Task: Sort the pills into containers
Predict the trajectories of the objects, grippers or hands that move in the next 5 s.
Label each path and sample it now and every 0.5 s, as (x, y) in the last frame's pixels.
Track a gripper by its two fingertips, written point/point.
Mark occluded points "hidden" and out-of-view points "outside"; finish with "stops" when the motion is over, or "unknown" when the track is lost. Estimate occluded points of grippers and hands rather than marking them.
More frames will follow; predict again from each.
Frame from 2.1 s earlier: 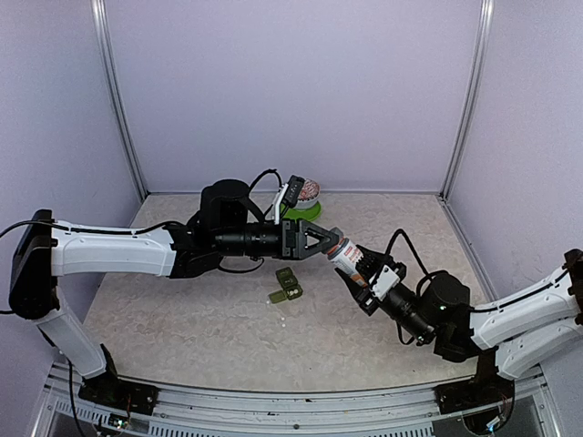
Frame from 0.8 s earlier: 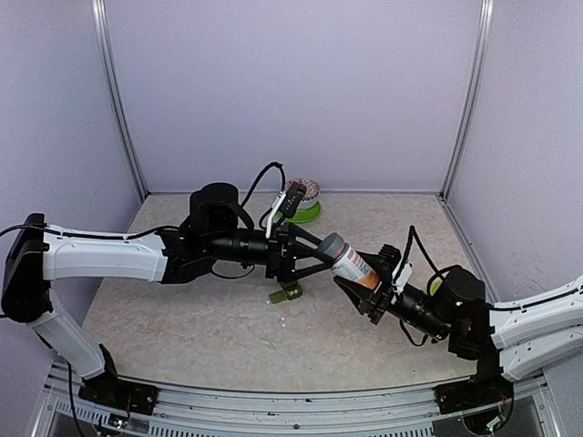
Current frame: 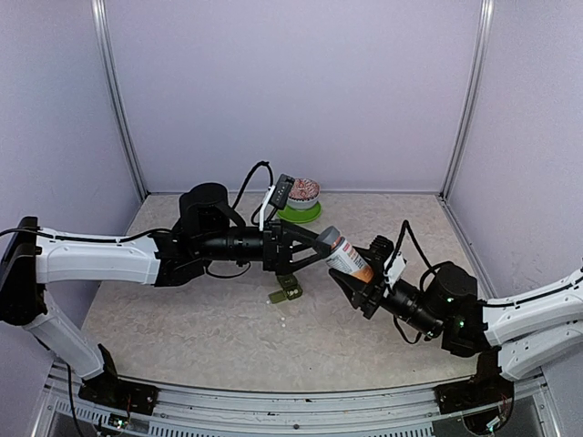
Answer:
orange pill bottle with grey cap: (345, 257) (331, 260) (323, 265) (332, 258) (338, 254) (328, 262) (329, 262) (340, 262) (338, 269) (340, 266) (342, 264)
robot's left gripper: (321, 240)/(330, 251) (321, 241)/(331, 252) (321, 240)/(332, 252) (311, 226)/(325, 236) (311, 239)/(329, 245) (312, 237)/(329, 243) (308, 229)/(324, 235) (305, 235)/(315, 241) (319, 243)/(327, 251) stops
robot's right gripper: (332, 270)/(348, 251) (317, 272)/(333, 254) (309, 278)/(324, 259) (317, 276)/(332, 257) (326, 265)/(342, 246) (314, 272)/(330, 254) (319, 277)/(333, 257) (328, 277)/(342, 255) (327, 283)/(340, 260) (328, 281)/(341, 258) (329, 278)/(343, 255)

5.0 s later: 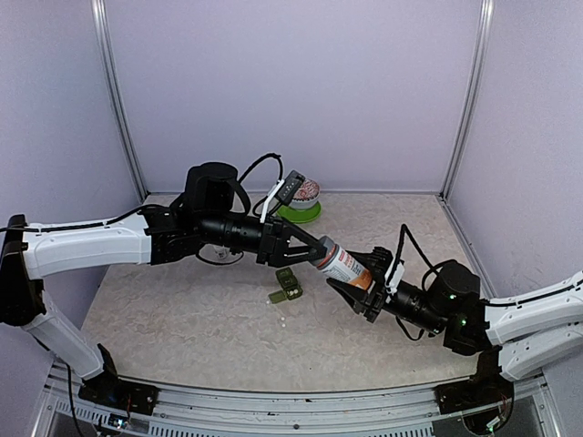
orange pill bottle with grey cap: (342, 264) (338, 261) (337, 265) (333, 269) (331, 263) (332, 249) (321, 246) (319, 247) (327, 246) (325, 249) (316, 263)
robot's left gripper: (320, 247)/(324, 253) (319, 243)/(326, 250) (320, 246)/(323, 258) (316, 252)/(314, 270) (313, 247)/(314, 275) (316, 242)/(324, 250) (312, 242)/(325, 247) (310, 243)/(325, 249) (305, 234)/(319, 238) (302, 235)/(317, 237) (299, 234)/(315, 235)
robot's right gripper: (329, 278)/(343, 255) (327, 276)/(341, 254) (327, 281)/(338, 259) (325, 287)/(330, 268) (331, 273)/(338, 255) (330, 259)/(343, 243) (309, 257)/(324, 241) (294, 273)/(307, 256) (314, 262)/(330, 245) (313, 261)/(329, 245) (301, 269)/(316, 252)

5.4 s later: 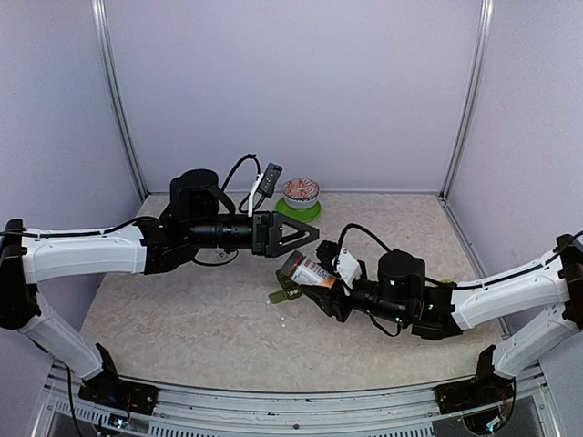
orange pill bottle with grey cap: (309, 273) (321, 273) (331, 271) (331, 273) (331, 281) (331, 286) (337, 275) (342, 264) (341, 266) (337, 272) (334, 271)
robot's left gripper: (305, 230)/(317, 234) (297, 243)/(310, 243) (308, 258)/(317, 259) (311, 259)/(317, 261) (311, 254)/(309, 270) (307, 269)/(303, 293) (309, 262)/(304, 311) (289, 224)/(293, 239) (310, 251)/(316, 247) (311, 256)/(318, 250) (313, 261)/(318, 257)
robot's right gripper: (301, 287)/(314, 269) (320, 287)/(331, 264) (324, 284)/(336, 260) (324, 283)/(336, 259) (323, 288)/(329, 267) (325, 303)/(321, 288) (330, 295)/(322, 286) (338, 278)/(341, 257) (333, 282)/(342, 259) (330, 285)/(339, 261) (327, 287)/(336, 262)

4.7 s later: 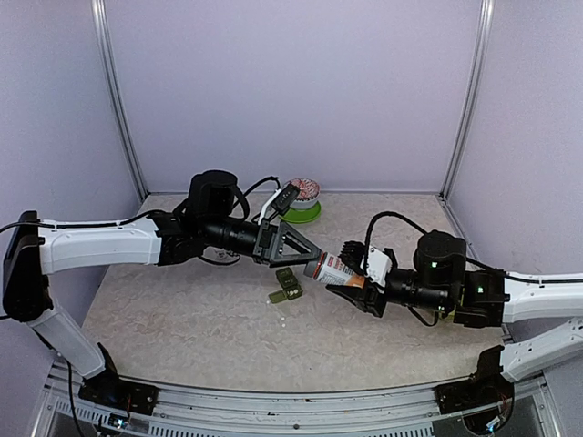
orange pill bottle with grey cap: (335, 271) (333, 271) (332, 270) (326, 275) (327, 264) (328, 260) (322, 261) (317, 256) (283, 229) (264, 234) (254, 235)
robot's left gripper: (312, 258)/(318, 253) (313, 260)/(318, 257) (313, 259)/(318, 256) (314, 250)/(316, 254) (309, 252)/(311, 255) (308, 254)/(311, 255) (303, 261)/(307, 262) (296, 246)/(300, 250) (261, 219)/(273, 222) (247, 224)/(263, 229) (240, 223)/(256, 229)
robot's right gripper: (329, 286)/(338, 262) (326, 284)/(337, 260) (324, 283)/(335, 261) (320, 288)/(327, 270) (323, 273)/(332, 254) (319, 275)/(328, 255) (313, 283)/(321, 266) (311, 283)/(326, 254) (324, 271)/(348, 246) (327, 273)/(354, 249) (329, 283)/(355, 259)

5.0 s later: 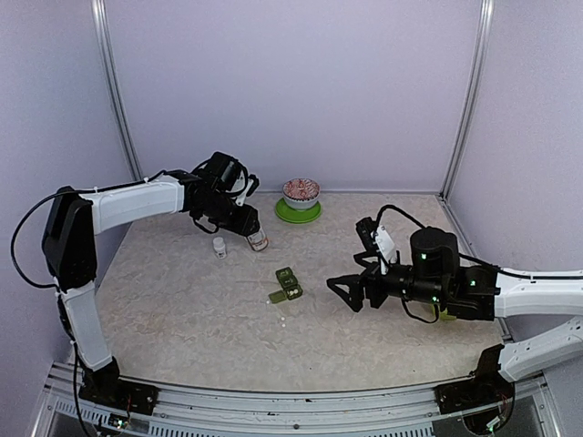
robot's left gripper: (241, 224)/(256, 229) (237, 228)/(252, 234) (235, 228)/(255, 236) (231, 212)/(262, 223) (241, 234)/(273, 244) (263, 272)/(295, 280) (269, 280)/(300, 287) (280, 274)/(309, 280) (294, 274)/(322, 280) (307, 276)/(334, 283) (295, 249)/(322, 255)
robot's right gripper: (329, 282)/(355, 258) (329, 284)/(355, 260) (327, 286)/(353, 263) (326, 287)/(352, 264) (331, 282)/(360, 263) (340, 272)/(371, 257) (346, 269)/(377, 255) stops

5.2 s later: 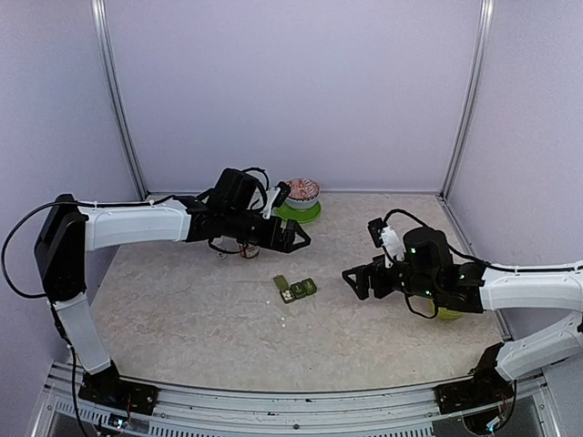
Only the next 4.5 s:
robot's left gripper: (283, 239)/(310, 243) (270, 262)/(293, 262) (272, 266)/(295, 266) (272, 268)/(294, 267) (273, 273)/(295, 273) (273, 275)/(295, 275) (275, 275)/(296, 275) (274, 276)/(295, 276) (282, 277)/(303, 278) (287, 288)/(307, 290)
robot's right gripper: (344, 274)/(374, 261) (317, 276)/(341, 267) (306, 284)/(325, 278) (305, 288)/(320, 283) (304, 286)/(318, 282) (302, 284)/(313, 282) stops

